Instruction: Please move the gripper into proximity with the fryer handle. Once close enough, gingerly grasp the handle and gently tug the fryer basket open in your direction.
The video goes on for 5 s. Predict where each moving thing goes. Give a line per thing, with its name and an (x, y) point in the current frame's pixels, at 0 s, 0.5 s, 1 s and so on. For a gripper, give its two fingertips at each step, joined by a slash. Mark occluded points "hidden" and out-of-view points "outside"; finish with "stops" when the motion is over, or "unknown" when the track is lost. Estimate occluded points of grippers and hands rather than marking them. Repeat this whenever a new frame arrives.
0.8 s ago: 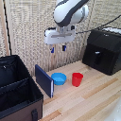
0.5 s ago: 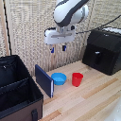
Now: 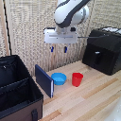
gripper: (65, 51)/(53, 51) (67, 53)/(56, 51) (69, 54)/(59, 52) (71, 55)/(62, 53) (74, 56)/(66, 52) (81, 56)/(74, 52) (88, 56)/(81, 52) (92, 54)/(84, 51) (95, 55)/(87, 53) (100, 57)/(91, 54) (101, 58)/(93, 55)

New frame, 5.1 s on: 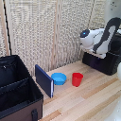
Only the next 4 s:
black air fryer basket: (103, 58) (103, 58) (103, 58) (103, 58) (102, 59) (99, 60) (96, 61) (91, 64) (90, 64)
gripper: (100, 58)/(92, 55) (99, 58)/(96, 56) (99, 58)/(96, 57) (99, 58)/(96, 57) (97, 59)/(94, 58) (94, 60)/(90, 59) (89, 63)/(85, 62) (81, 68)/(77, 67) (82, 66)/(76, 64)

